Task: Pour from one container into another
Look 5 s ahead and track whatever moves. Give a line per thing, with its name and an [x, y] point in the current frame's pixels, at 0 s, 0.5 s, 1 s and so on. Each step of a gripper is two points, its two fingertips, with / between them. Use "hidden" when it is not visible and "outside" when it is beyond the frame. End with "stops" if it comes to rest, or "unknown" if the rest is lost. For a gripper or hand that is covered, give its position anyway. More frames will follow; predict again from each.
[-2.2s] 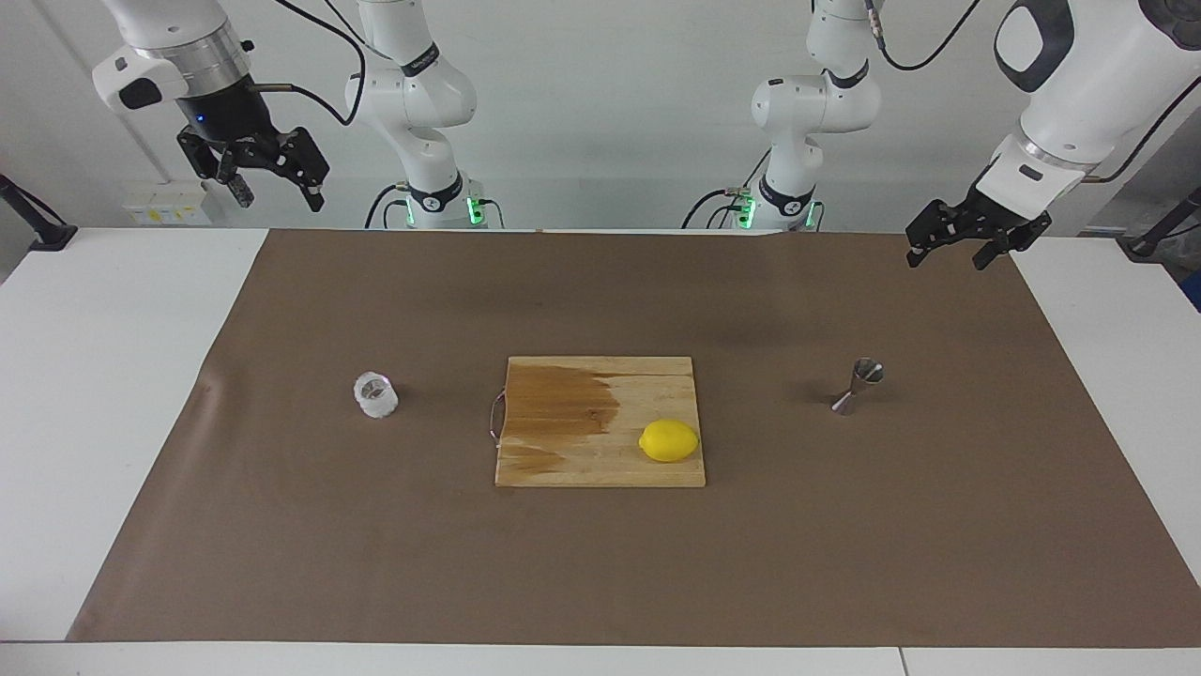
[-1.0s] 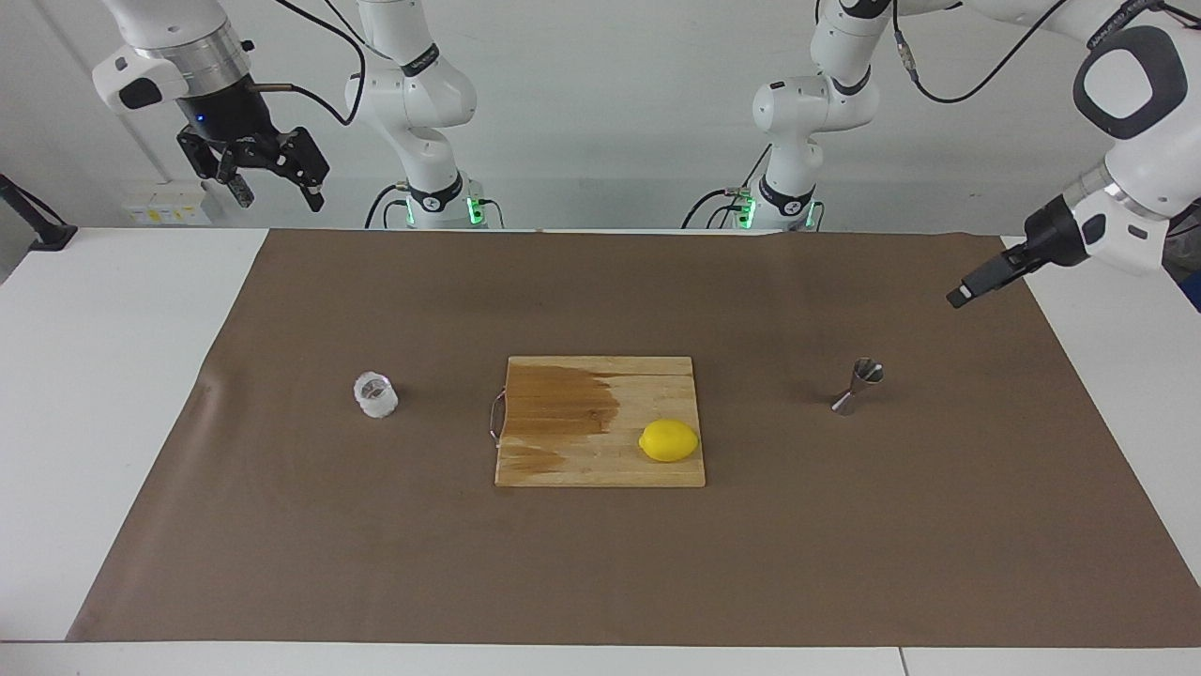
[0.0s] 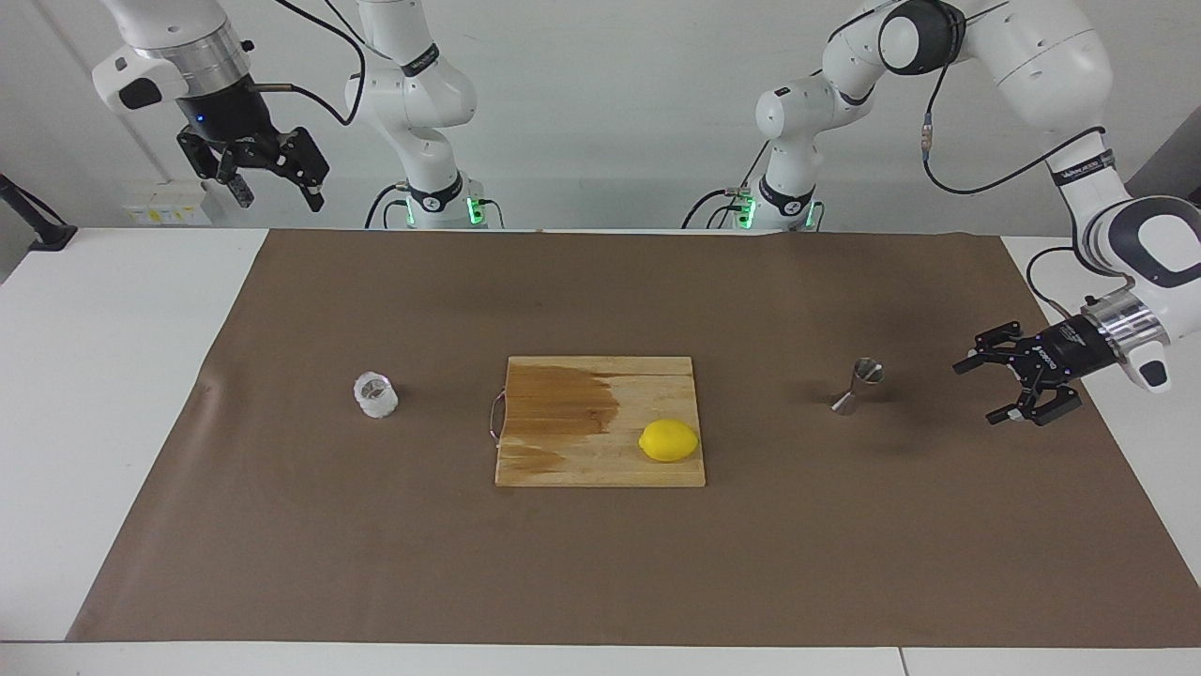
metal jigger: [858, 385] [858, 385] [858, 385] [858, 385] [858, 385] [858, 385] [858, 385] [858, 389] [833, 383] [799, 373] [708, 367]
robot's left gripper: [992, 418]/[961, 372] [941, 410]/[914, 365] [901, 416]/[876, 371] [885, 414]/[860, 370] [868, 414]/[844, 370] [864, 410]/[845, 376] [857, 404]/[848, 386] [856, 402]/[850, 392] [839, 397]/[833, 387] [778, 383]/[773, 372] [684, 381]/[679, 370]

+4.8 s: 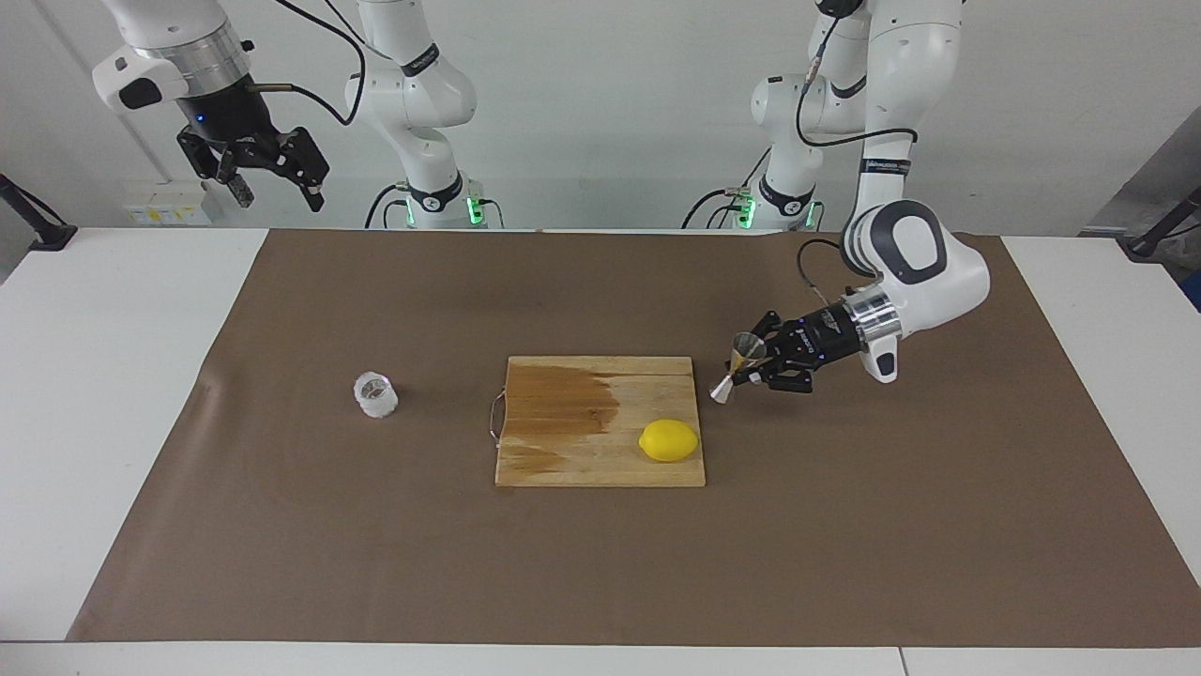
metal jigger: [738, 368] [648, 366] [614, 381] [599, 383] stops
robot's left gripper: [711, 382]/[706, 370] [645, 381]/[640, 370] [613, 395]/[608, 385] [595, 394]/[590, 384] [593, 395]/[588, 385] [594, 397]/[589, 387] [597, 403]/[585, 378] [617, 414]/[597, 372] [637, 405]/[625, 367] [667, 397]/[679, 366] [713, 391]/[751, 375]

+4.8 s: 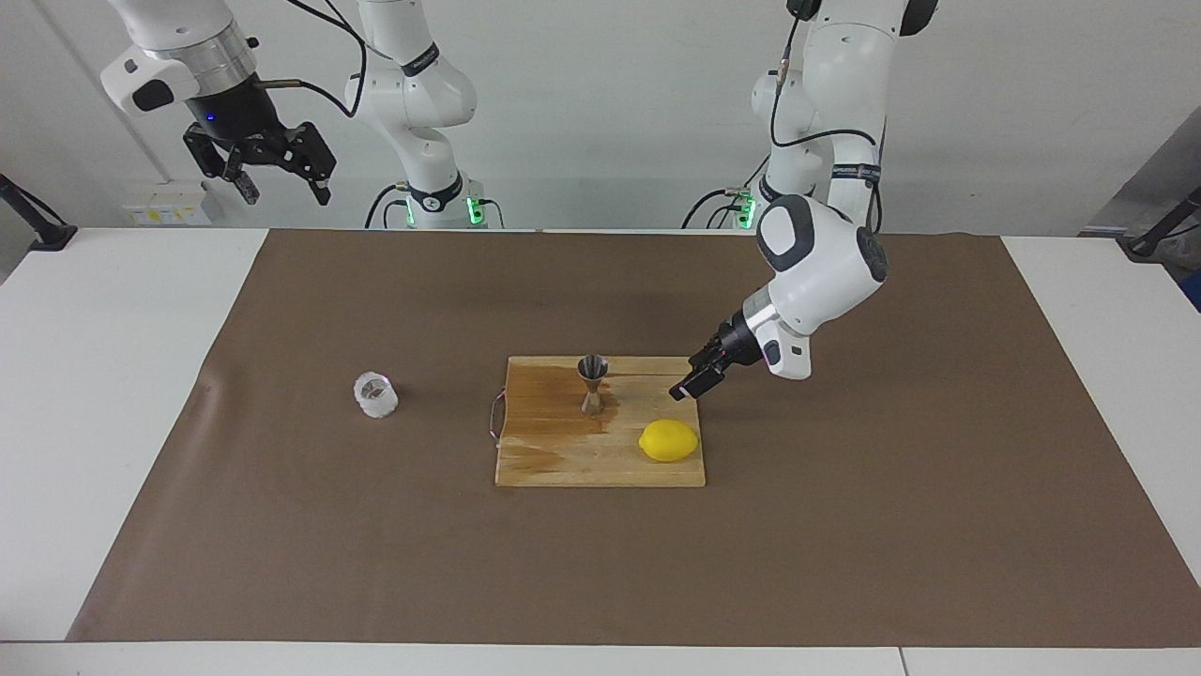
small white cup: [375, 394] [375, 394] [375, 394] [375, 394] [375, 394] [375, 394] [375, 394] [375, 394] [375, 394] [376, 395] [408, 392]
robot's left gripper: [698, 393]/[728, 371] [760, 385]/[810, 376] [865, 355]/[927, 357] [921, 312]/[988, 311] [925, 322]/[990, 319] [921, 312]/[982, 308] [916, 278]/[978, 276] stops
robot's right gripper: [250, 205]/[319, 200] [185, 242]/[254, 216] [201, 297]/[253, 259] [265, 364]/[299, 320] [318, 397]/[345, 351] [353, 409]/[372, 364] [366, 416]/[384, 372] [376, 421]/[394, 377] [385, 418]/[397, 387] [387, 416]/[396, 394] [417, 419]/[427, 395]

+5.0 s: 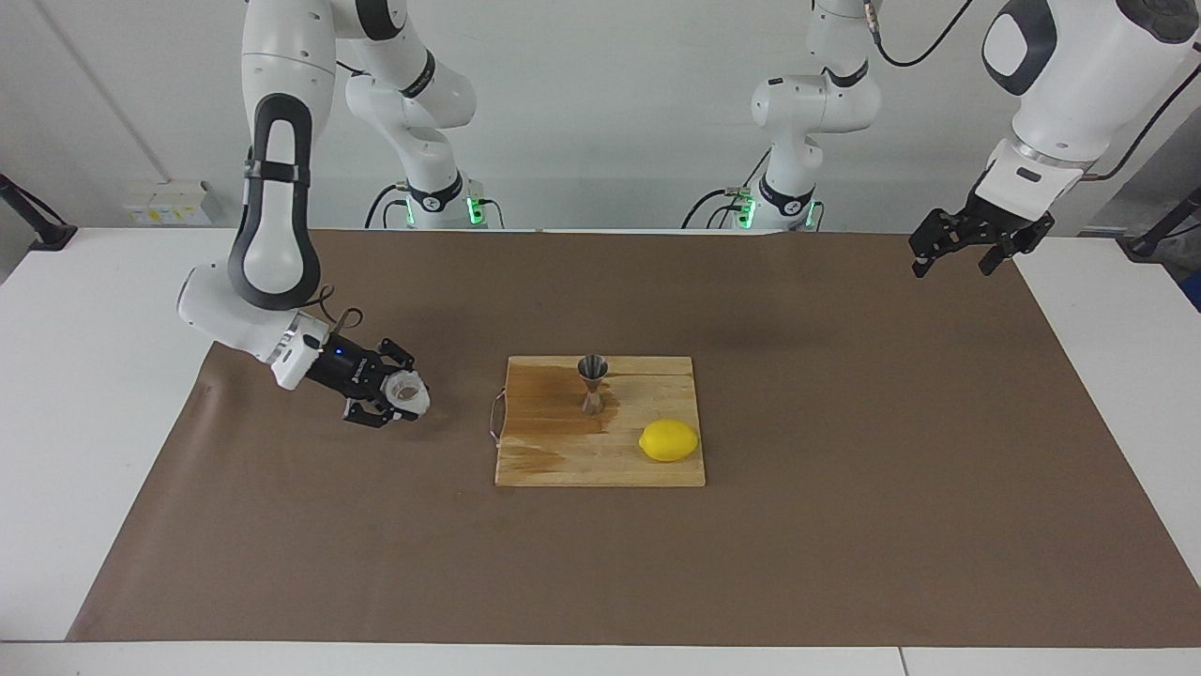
small white cup: [405, 392] [467, 376] [555, 357] [568, 356] [571, 355] [569, 355] [569, 356] [569, 357] [569, 358] [560, 360] [506, 366]
robot's right gripper: [415, 420]/[424, 395] [497, 400]/[506, 374] [558, 390]/[565, 366] [562, 388]/[566, 365] [565, 387]/[568, 365] [565, 387]/[567, 365] [564, 388]/[566, 367] [566, 387]/[569, 366] [564, 390]/[567, 368] [568, 391]/[573, 369] [536, 400]/[543, 378]

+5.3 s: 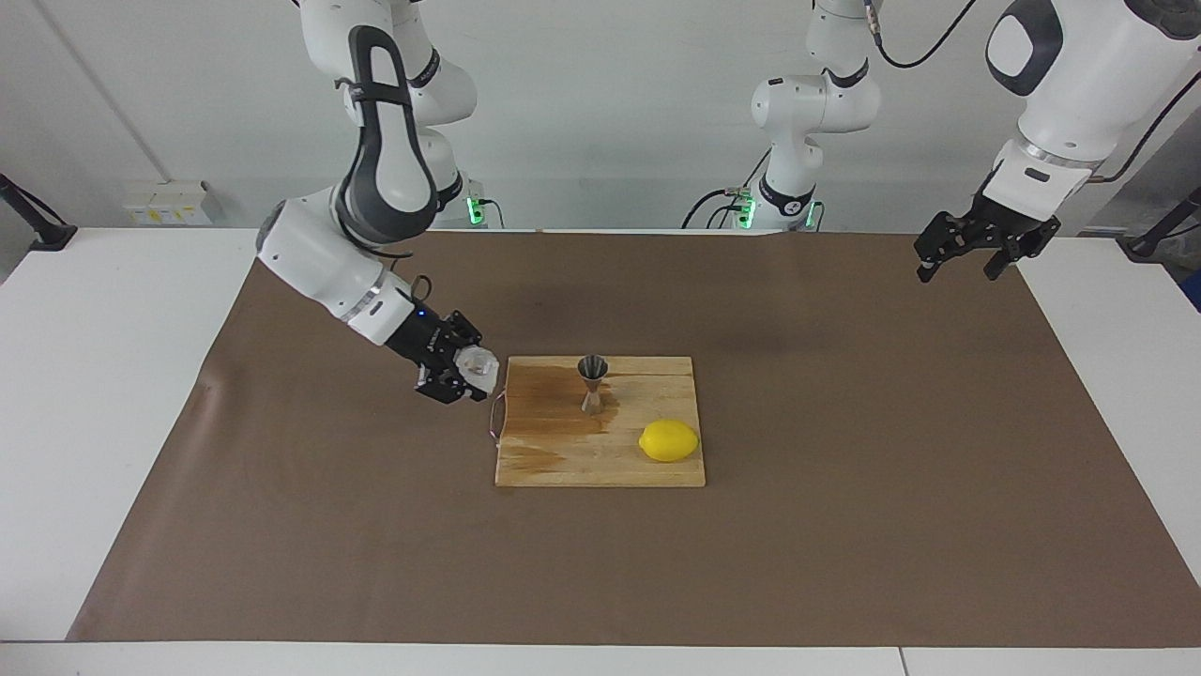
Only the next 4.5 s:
small white cup: [477, 370] [399, 359] [398, 375] [393, 385] stops
robot's right gripper: [483, 398]/[491, 374] [411, 386]/[419, 363] [409, 404]/[416, 383] [406, 406]/[413, 385] [396, 413]/[410, 373] [381, 394]/[396, 351] [345, 362]/[371, 315] [299, 317]/[350, 280] [319, 291]/[382, 284] [279, 192]/[348, 193]

